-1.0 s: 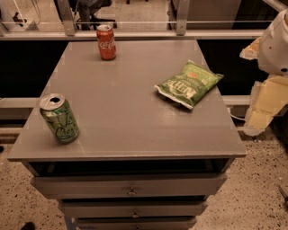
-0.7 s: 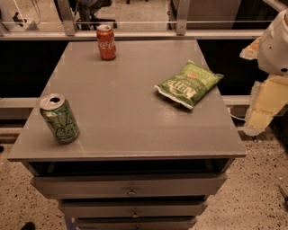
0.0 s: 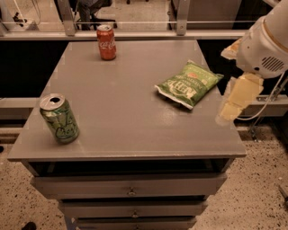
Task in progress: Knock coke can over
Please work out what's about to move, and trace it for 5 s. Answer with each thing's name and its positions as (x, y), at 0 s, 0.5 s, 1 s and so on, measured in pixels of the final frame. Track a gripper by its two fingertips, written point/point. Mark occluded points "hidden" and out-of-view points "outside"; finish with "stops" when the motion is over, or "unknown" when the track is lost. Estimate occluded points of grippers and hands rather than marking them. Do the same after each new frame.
robot gripper: (221, 121)/(223, 54) (199, 107)/(207, 47) (176, 93)/(191, 40) (160, 85)/(180, 35) (135, 71)/(159, 29) (121, 63)/(144, 29) (107, 55)/(128, 29) (96, 49)/(115, 29) (90, 45)/(107, 29) (91, 45)/(104, 32) (98, 44)/(104, 36)

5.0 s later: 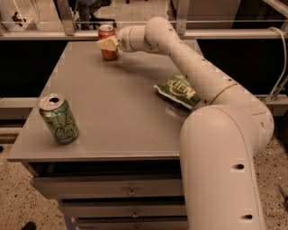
red coke can: (108, 43) (116, 39) (125, 35) (134, 39) (142, 49) (140, 55) (138, 62) (133, 69) (123, 76) (115, 81) (104, 87)
robot gripper: (98, 44)/(104, 36) (106, 40)/(111, 33) (116, 38)/(120, 29) (126, 44)/(129, 33) (135, 55)/(137, 42) (134, 62)/(137, 49) (134, 70)/(137, 56) (130, 78)/(134, 64) (122, 87)/(125, 72) (117, 93)/(117, 72) (118, 104)/(108, 66)

